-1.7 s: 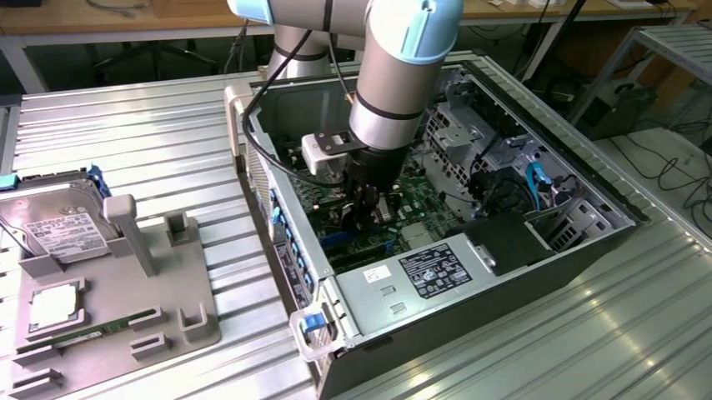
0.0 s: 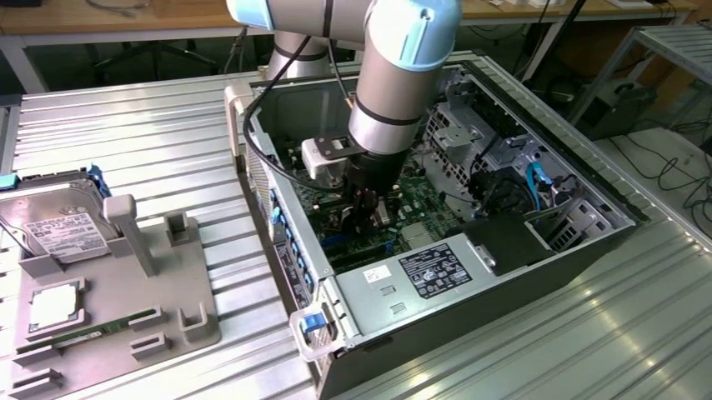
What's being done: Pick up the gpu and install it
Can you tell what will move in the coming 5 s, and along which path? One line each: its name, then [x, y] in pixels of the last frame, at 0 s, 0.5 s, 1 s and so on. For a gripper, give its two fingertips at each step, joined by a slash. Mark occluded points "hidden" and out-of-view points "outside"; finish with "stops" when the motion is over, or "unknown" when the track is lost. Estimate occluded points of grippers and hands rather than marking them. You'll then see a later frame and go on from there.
gripper: [350, 224]/[355, 233] [349, 226]/[354, 235] [348, 227]/[353, 236] [348, 228]/[353, 237] [348, 230]/[352, 239] [348, 230]/[352, 239] [347, 228]/[353, 241] [349, 222]/[356, 235] [352, 212]/[359, 225] [355, 200]/[362, 214] [356, 197]/[363, 210]

